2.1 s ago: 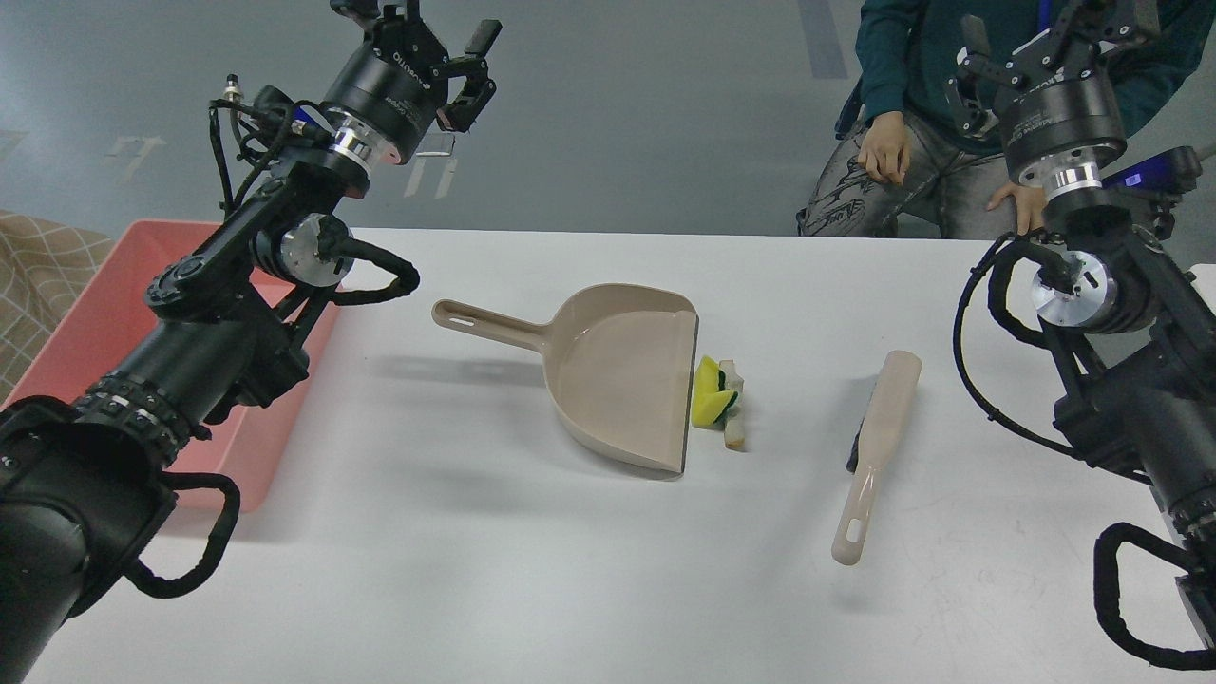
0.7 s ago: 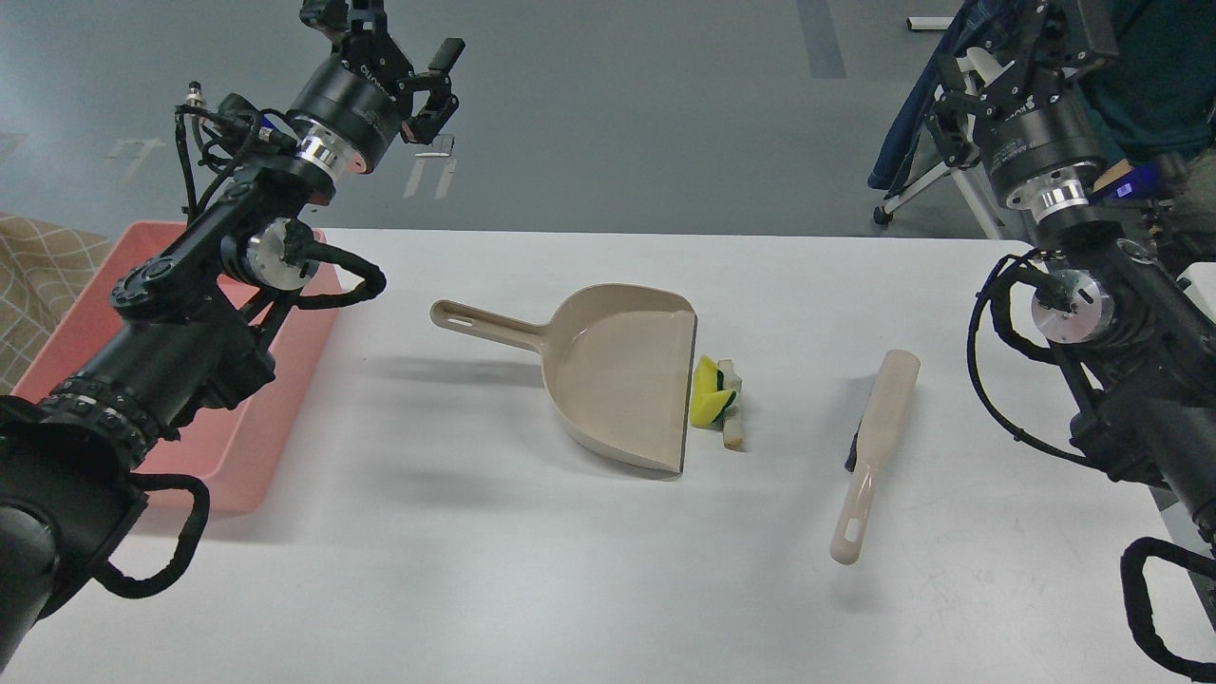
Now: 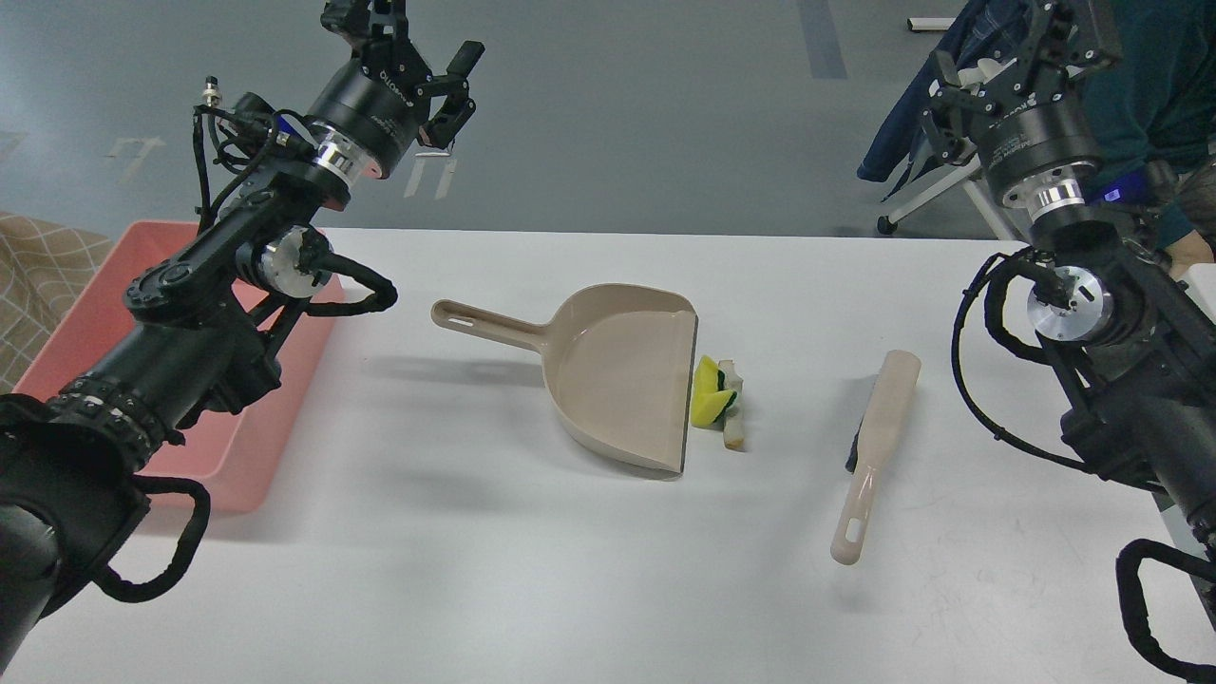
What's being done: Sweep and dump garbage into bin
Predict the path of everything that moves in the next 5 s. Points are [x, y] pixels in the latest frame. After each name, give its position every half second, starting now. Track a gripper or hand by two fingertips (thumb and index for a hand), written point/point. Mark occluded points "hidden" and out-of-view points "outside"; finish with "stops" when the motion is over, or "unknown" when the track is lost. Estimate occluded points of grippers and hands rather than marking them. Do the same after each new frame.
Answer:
robot's left gripper: outside/[465, 43] outside/[488, 55] [504, 20]/[503, 93] [498, 200]/[466, 230] [506, 307]/[477, 342] [503, 319]/[472, 356] [480, 327]/[448, 363] [476, 311]/[444, 348] [483, 299]/[452, 335] [472, 311]/[471, 313] [473, 307]/[473, 307]

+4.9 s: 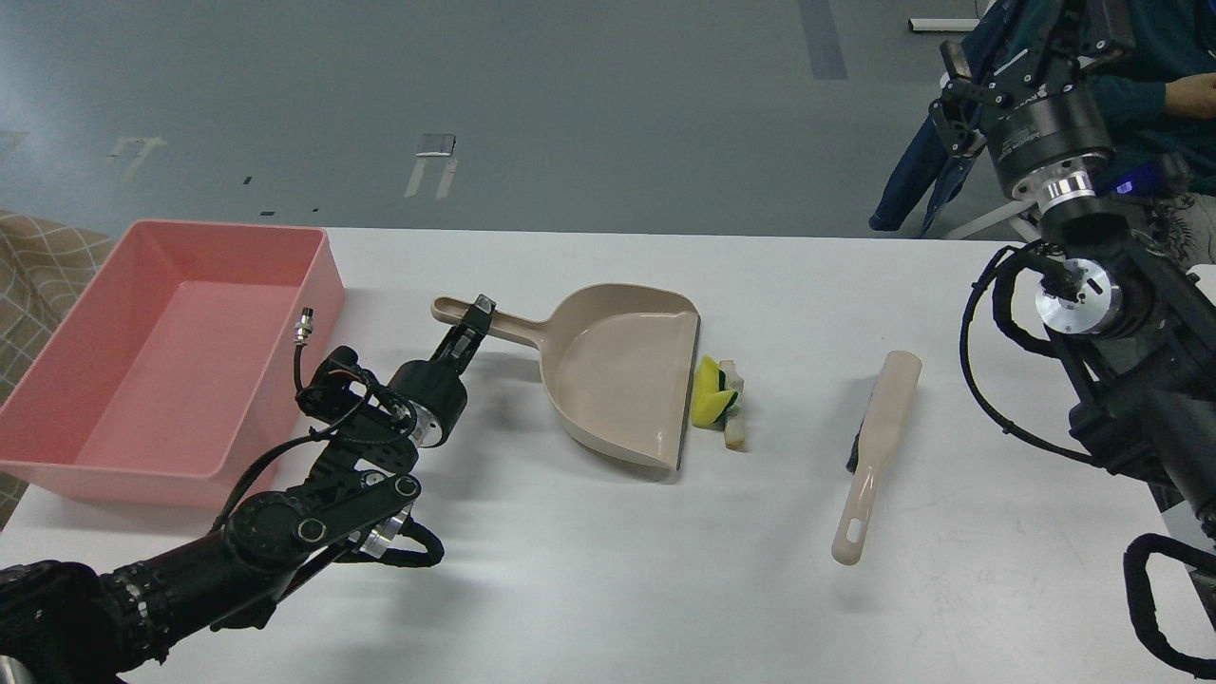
beige dustpan: [599, 369] [575, 353] [570, 348] [576, 349] [578, 356] [578, 359] [578, 359] [578, 358] [578, 355] [582, 366] [581, 376]
beige hand brush: [876, 450] [876, 450] [876, 450] [876, 450] [876, 450] [876, 450] [876, 450] [876, 450] [869, 450] [848, 427] [799, 427]
human hand on the left: [1210, 78]/[1214, 97] [1209, 78]/[1214, 97] [1208, 76]/[1214, 97] [1207, 88]/[1214, 106] [1207, 91]/[1214, 108] [1208, 95]/[1214, 115] [1209, 103]/[1214, 128] outside outside outside outside
robot's left gripper: [474, 312]/[474, 312] [447, 276]/[447, 276] [454, 257]/[454, 257] [461, 261]/[461, 261] [460, 266]/[460, 266] [464, 272]/[464, 272] [462, 270]/[462, 270] [461, 268]/[461, 268] [461, 267]/[461, 267] [466, 273]/[466, 273] [464, 292]/[464, 292]
robot's right gripper: outside/[950, 45] outside/[1000, 45] [1014, 218]/[1023, 289] [1012, 394]/[1054, 450] [940, 445]/[987, 499] [882, 448]/[925, 498] [859, 470]/[890, 506] [848, 482]/[869, 506] [860, 503]/[860, 503] [850, 477]/[850, 477] [811, 479]/[811, 479]

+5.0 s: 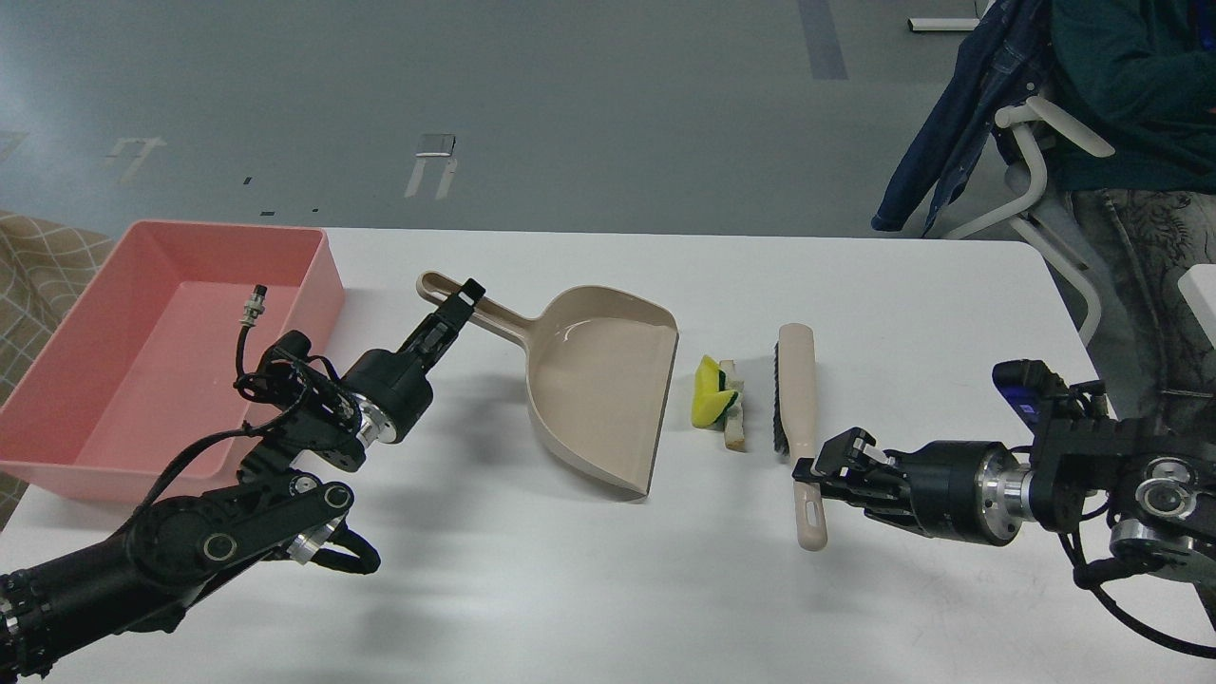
beige dustpan: [581, 376] [581, 376] [583, 378] [589, 384] [592, 386] [592, 386] [592, 385] [589, 370] [575, 320] [486, 242] [315, 201]
beige hand brush: [798, 427] [736, 420] [654, 380] [738, 348] [723, 389] [677, 404] [659, 385] [730, 357] [865, 399] [873, 420] [862, 424]
yellow sponge piece: [712, 393] [696, 393] [599, 382] [619, 369] [606, 372] [584, 376] [574, 385] [572, 367] [558, 323] [463, 245] [294, 204]
piece of bread: [732, 405] [714, 405] hidden [669, 401] [657, 398] [637, 395] [627, 408] [637, 403] [629, 347] [535, 260] [374, 210]
robot's left gripper: [464, 292]/[464, 292] [465, 292]/[465, 292] [465, 293]/[465, 293] [474, 306]/[474, 306] [475, 304]/[475, 304] [475, 306]/[475, 306] [475, 307]/[475, 307] [471, 295]/[471, 295] [447, 278]/[447, 278] [323, 190]/[323, 190] [133, 158]/[133, 158]
robot's right gripper: [810, 479]/[810, 479] [748, 472]/[748, 472] [670, 429]/[670, 429] [763, 396]/[763, 396] [782, 454]/[782, 454] [706, 461]/[706, 461] [673, 416]/[673, 416] [779, 370]/[779, 370] [929, 443]/[929, 443] [902, 463]/[902, 463] [891, 467]/[891, 467]

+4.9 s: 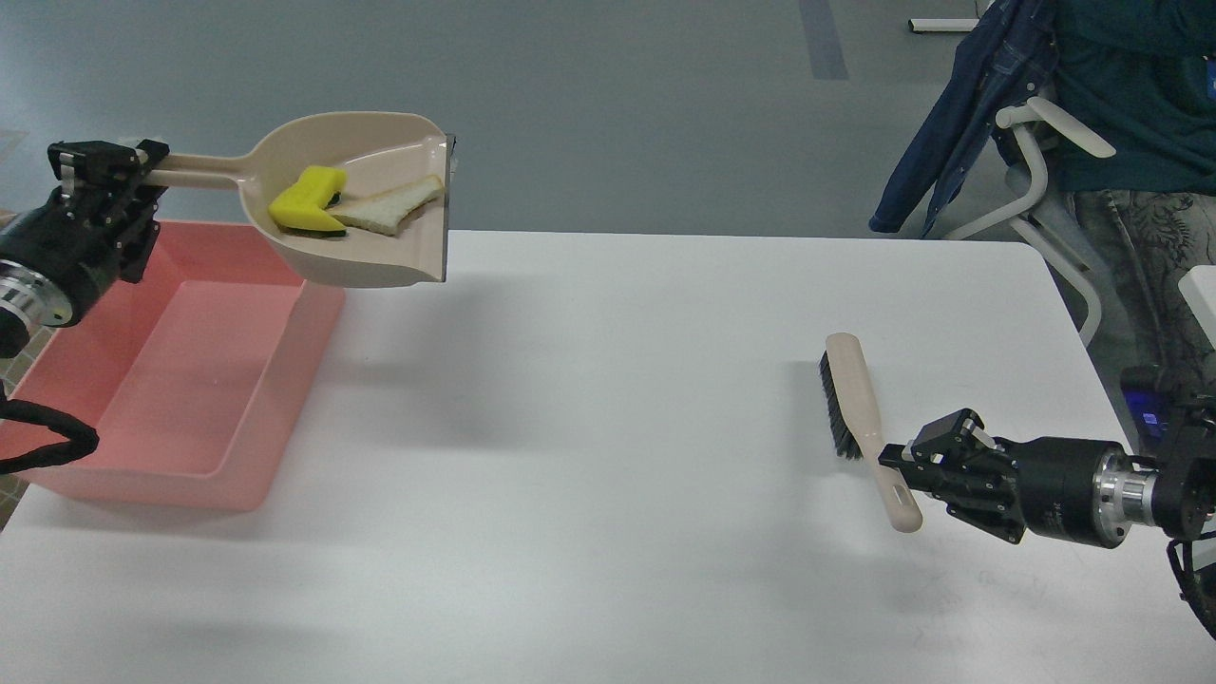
beige dustpan: [329, 198] [198, 226] [131, 240] [65, 254] [28, 236] [75, 96] [255, 100] [395, 211] [530, 319] [555, 342] [569, 368]
yellow sponge piece: [308, 201] [177, 222] [163, 245] [148, 269] [213, 331] [251, 331] [264, 331] stops
piece of bread: [388, 207] [263, 230] [234, 272] [205, 315] [159, 382] [148, 395] stops
robot's left gripper: [150, 158]/[150, 158] outside outside outside outside outside outside [308, 183]/[308, 183] [390, 250]/[390, 250] [431, 274]/[431, 274] [455, 303]/[455, 303]
robot's right gripper: [891, 466]/[891, 466] [884, 468]/[884, 468] [883, 467]/[883, 467] [878, 470]/[878, 470] [876, 473]/[876, 473] [875, 468]/[875, 468] [889, 461]/[889, 461] [914, 443]/[914, 443] [925, 436]/[925, 436] [947, 431]/[947, 431] [948, 433]/[948, 433]

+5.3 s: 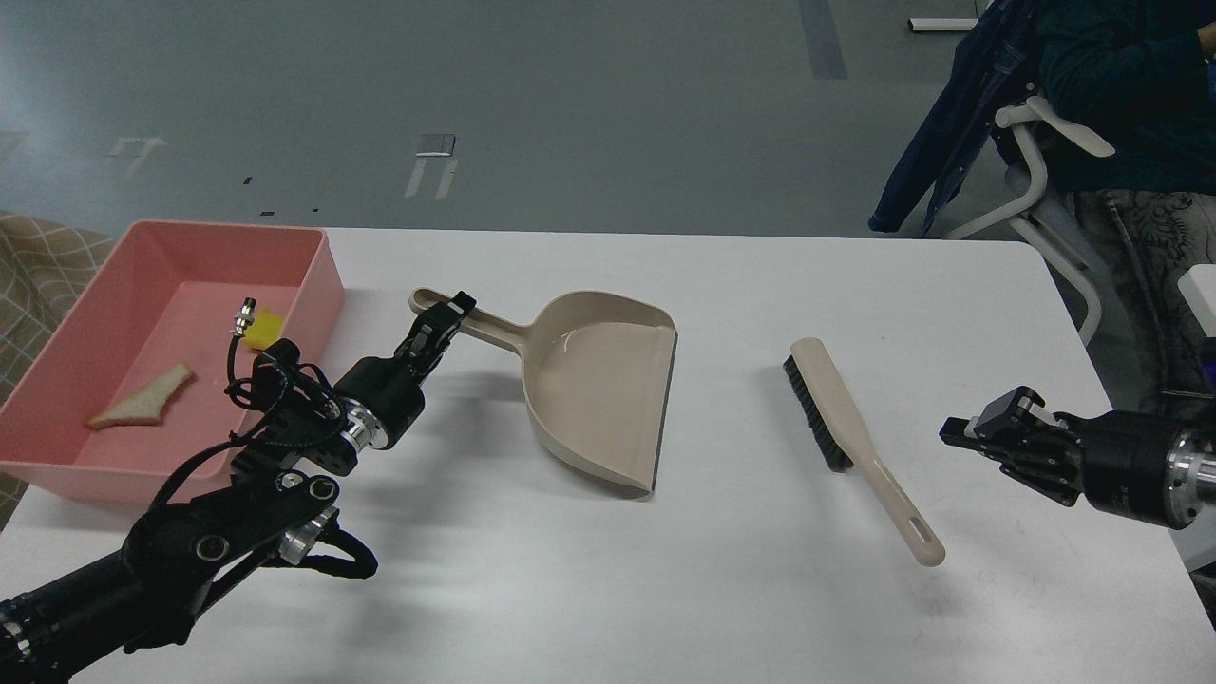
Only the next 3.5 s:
robot's left gripper: [456, 305]/[456, 305] [450, 283]/[430, 328] [441, 287]/[420, 332] [423, 315]/[398, 358] [370, 352]/[341, 392] [201, 78]/[233, 159] outside outside/[341, 28]
robot's right gripper: [947, 433]/[947, 433] [945, 433]/[945, 433] [937, 421]/[950, 439] [931, 406]/[958, 447] [938, 387]/[975, 447] [988, 248]/[1001, 325] outside/[1111, 35] outside/[1006, 5]

